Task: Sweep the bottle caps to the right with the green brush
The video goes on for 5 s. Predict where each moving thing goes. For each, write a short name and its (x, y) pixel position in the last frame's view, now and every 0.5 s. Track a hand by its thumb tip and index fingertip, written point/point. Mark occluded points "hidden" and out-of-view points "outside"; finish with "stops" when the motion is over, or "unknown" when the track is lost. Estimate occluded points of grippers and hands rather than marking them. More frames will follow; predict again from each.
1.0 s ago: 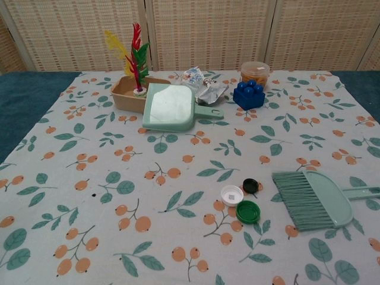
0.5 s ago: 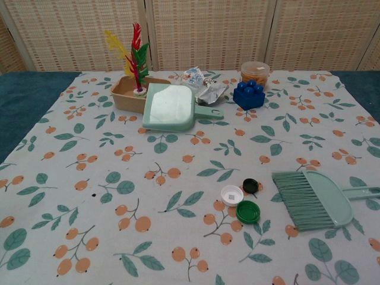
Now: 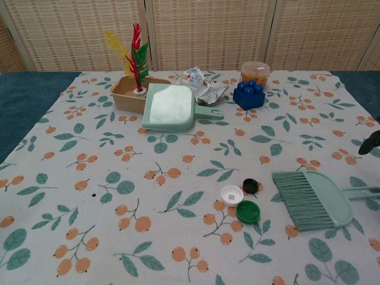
green hand brush: (321, 199) (321, 199) (321, 199) (321, 199) (321, 200) (322, 189) (321, 167) (265, 192) (244, 207) (259, 197) (281, 181)
white bottle cap: (232, 195) (232, 195) (232, 195) (232, 195) (232, 195) (232, 195) (232, 195) (232, 195) hidden hidden (254, 171)
right robot hand: (379, 181)/(360, 153) (379, 197)/(367, 175) (370, 201)/(356, 181) (362, 201)/(351, 186) (361, 202)/(354, 191) (364, 192)/(355, 179) (369, 149)/(357, 138) (308, 149)/(277, 135) (273, 166)/(245, 159) (284, 161)/(257, 155) (306, 149)/(279, 145)

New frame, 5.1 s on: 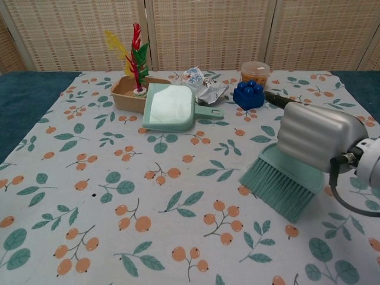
green hand brush: (286, 178) (312, 151) (349, 133) (348, 113) (302, 124) (289, 128) (323, 127) (360, 122) (368, 112) (317, 152) (293, 187)
white bottle cap: (254, 171) (280, 148) (287, 138) (288, 137) hidden hidden hidden hidden (359, 132) hidden (360, 132)
black bottle cap: hidden hidden hidden (341, 140) (341, 140) (341, 140) (341, 140) hidden (369, 143) hidden hidden
green bottle cap: hidden hidden hidden (357, 148) (357, 148) (357, 148) (358, 148) (367, 150) (379, 150) hidden hidden
right robot hand: (311, 146)/(284, 142) (335, 122)/(311, 118) (372, 106)/(351, 101) (379, 87)/(362, 80) (336, 101)/(310, 91) (316, 106)/(292, 101) (350, 107)/(327, 102) (374, 109)/(353, 103) outside (349, 156)/(345, 141) (340, 197)/(313, 164)

